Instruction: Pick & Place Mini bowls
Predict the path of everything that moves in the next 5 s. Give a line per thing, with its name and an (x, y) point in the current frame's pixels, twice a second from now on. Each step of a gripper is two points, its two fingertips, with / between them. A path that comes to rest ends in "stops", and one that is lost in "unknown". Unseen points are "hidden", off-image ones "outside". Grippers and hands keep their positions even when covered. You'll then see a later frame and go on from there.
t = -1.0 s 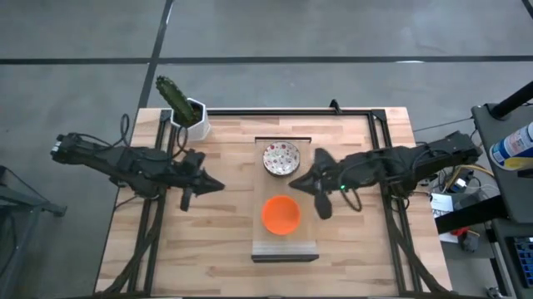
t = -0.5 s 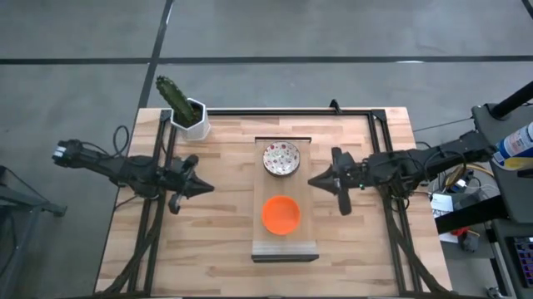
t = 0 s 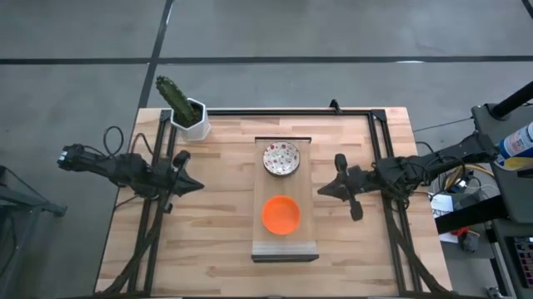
right gripper: (317, 191)/(318, 193) (328, 191)/(328, 193) (333, 191)/(333, 193) stops

